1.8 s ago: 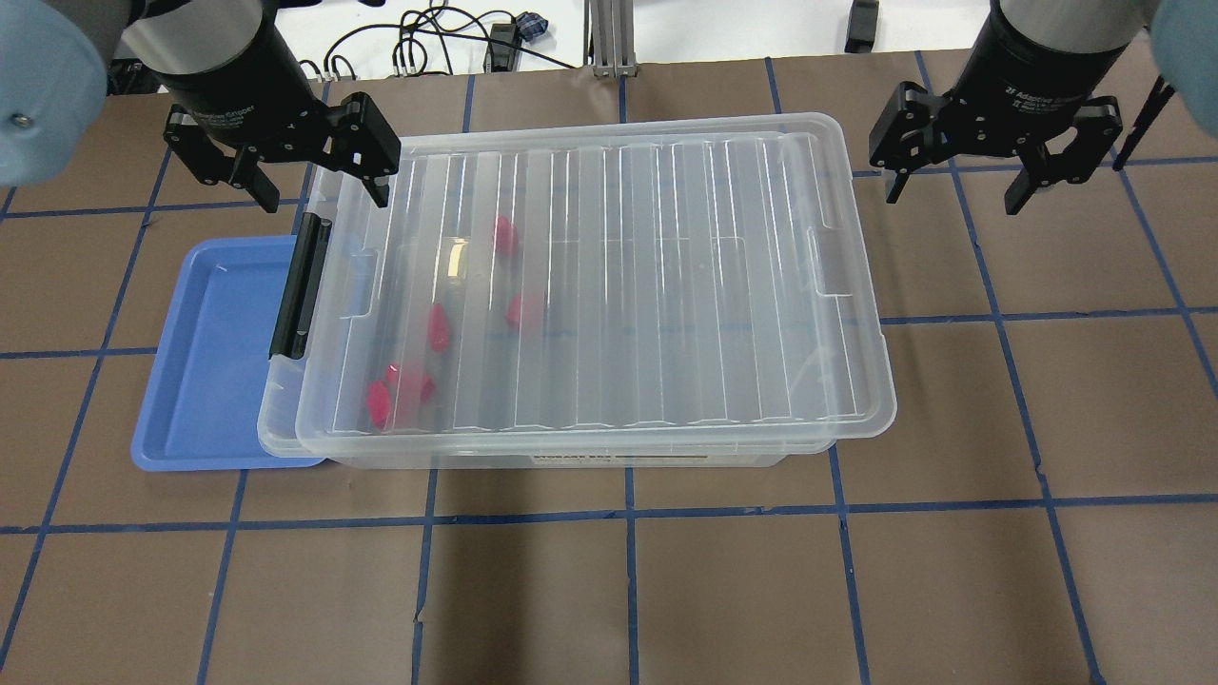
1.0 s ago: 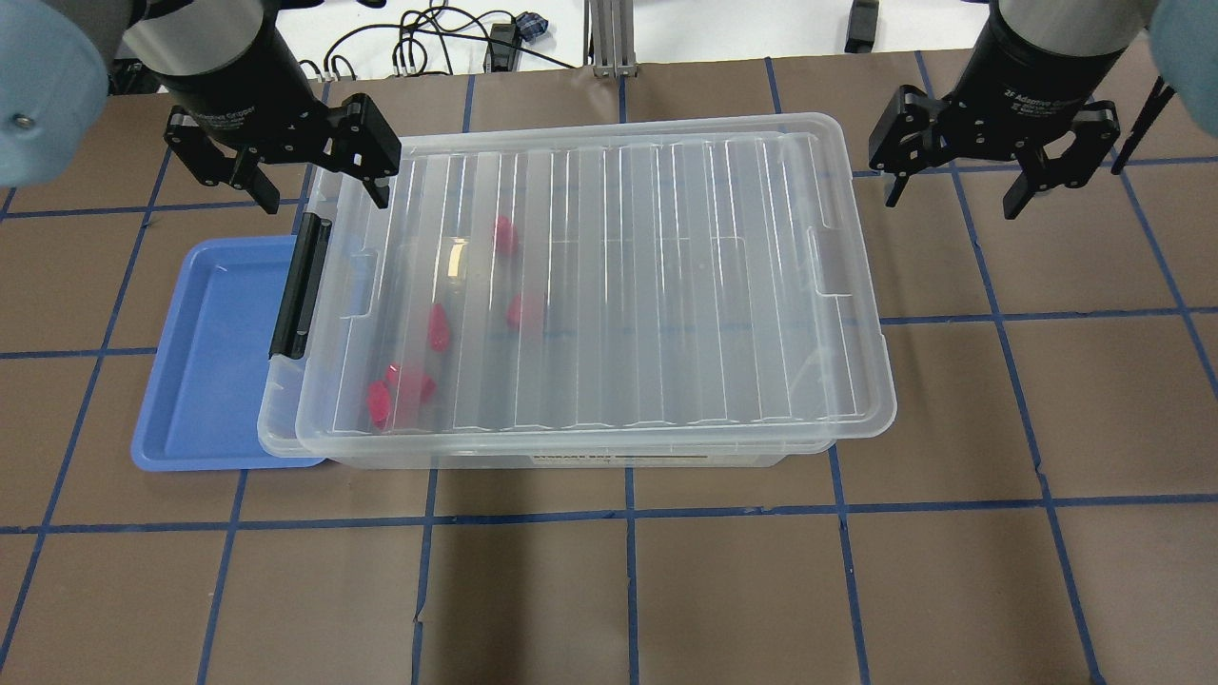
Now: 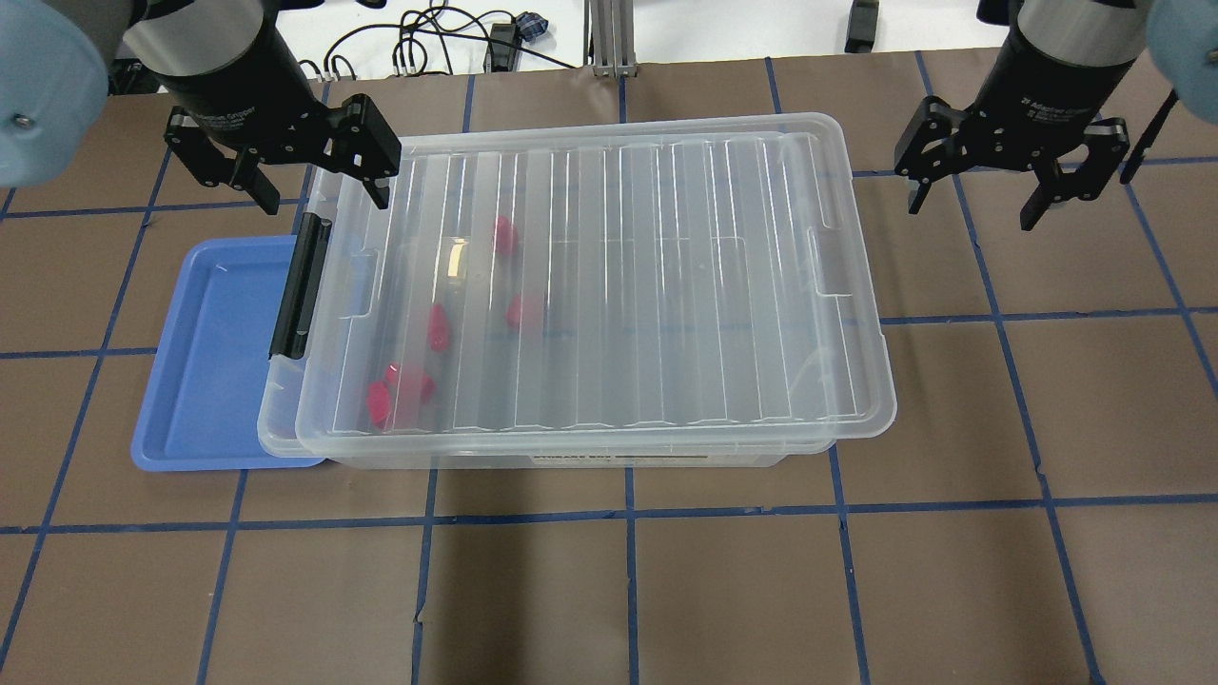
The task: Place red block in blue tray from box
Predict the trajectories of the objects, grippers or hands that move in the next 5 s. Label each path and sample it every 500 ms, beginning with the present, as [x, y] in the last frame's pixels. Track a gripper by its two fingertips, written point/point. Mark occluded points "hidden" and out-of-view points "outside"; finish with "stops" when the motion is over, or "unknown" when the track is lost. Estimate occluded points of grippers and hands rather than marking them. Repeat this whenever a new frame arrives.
clear plastic box lid: [596, 284] [596, 284] [596, 284] [596, 284] [596, 284] [596, 284] [617, 282] [665, 280] [724, 280] [762, 280] [782, 281]
robot's left gripper: [280, 205]/[381, 199] [281, 205]/[381, 199] [281, 204]/[381, 198] [280, 205]/[381, 199] [279, 204]/[380, 198] [277, 204]/[377, 199] [298, 219]/[394, 214] [299, 220]/[395, 216] [311, 206]/[399, 212] [355, 233]/[433, 233] [370, 285]/[442, 271]
robot's right gripper: [908, 216]/[1007, 232] [867, 210]/[957, 221] [841, 228]/[927, 237] [836, 237]/[920, 245] [837, 243]/[921, 250] [844, 243]/[927, 251] [861, 245]/[945, 248] [909, 243]/[995, 243] [972, 242]/[1060, 236] [1023, 244]/[1113, 237] [1038, 246]/[1128, 238]

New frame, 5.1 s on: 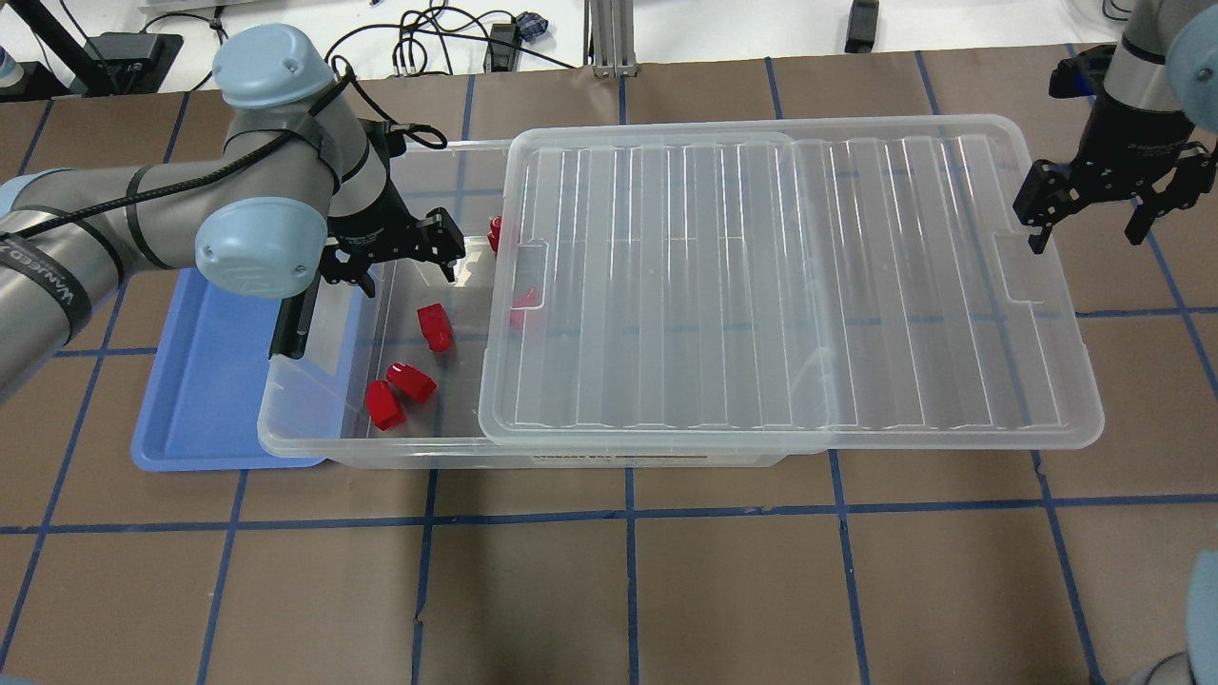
red block: [436, 327] [436, 327] [436, 327] [436, 329] [427, 311] [415, 278] [297, 237] [266, 277] [241, 324] [249, 345] [251, 346]
robot's left gripper: [376, 290]/[448, 275] [384, 310]/[451, 302] [397, 336]/[461, 325] [411, 333]/[462, 324] [421, 314]/[445, 310] [397, 265]/[424, 260] [297, 236]/[327, 230] [201, 285]/[225, 282] [226, 331]/[248, 328] [206, 318]/[258, 312] [198, 244]/[271, 232]
robot's right gripper: [1038, 246]/[1129, 238] [1046, 246]/[1136, 236] [1065, 217]/[1162, 207] [1075, 197]/[1176, 188] [1072, 190]/[1173, 182] [1080, 179]/[1184, 170] [1077, 183]/[1180, 174] [1095, 213]/[1195, 209] [1091, 238]/[1186, 239] [1076, 243]/[1167, 244] [1056, 241]/[1147, 243]

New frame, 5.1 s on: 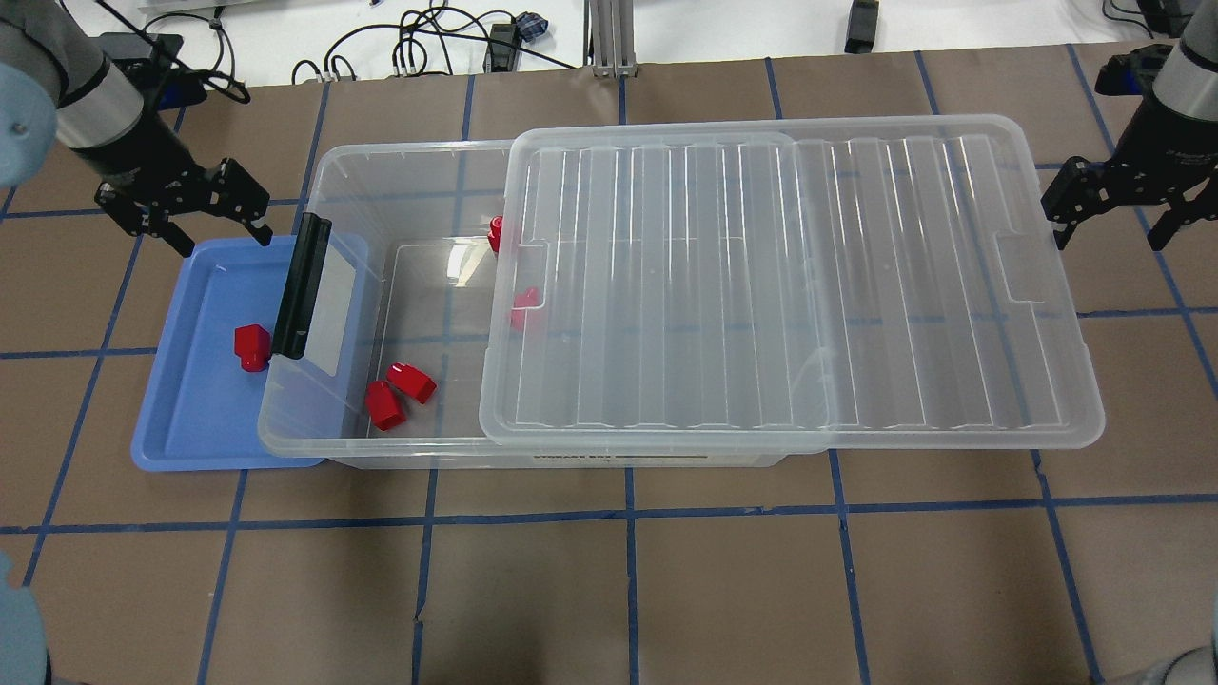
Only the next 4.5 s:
clear plastic box lid: [786, 282] [723, 283] [665, 284] [623, 284] [604, 285] stops
robot's left gripper: [207, 229]/[284, 216] [249, 205]/[342, 193] [263, 207]/[359, 198] [249, 203]/[348, 198] [243, 207]/[344, 202] [252, 219]/[350, 215] [244, 221]/[343, 217] [246, 221]/[345, 217] stops
robot's right gripper: [1046, 240]/[1137, 241] [989, 236]/[1079, 237] [940, 236]/[1028, 238] [896, 237]/[983, 235] [878, 235]/[965, 236] [864, 234]/[950, 233] [884, 183]/[977, 183] [895, 189]/[998, 193] [889, 202]/[997, 211] [891, 215]/[1001, 226]

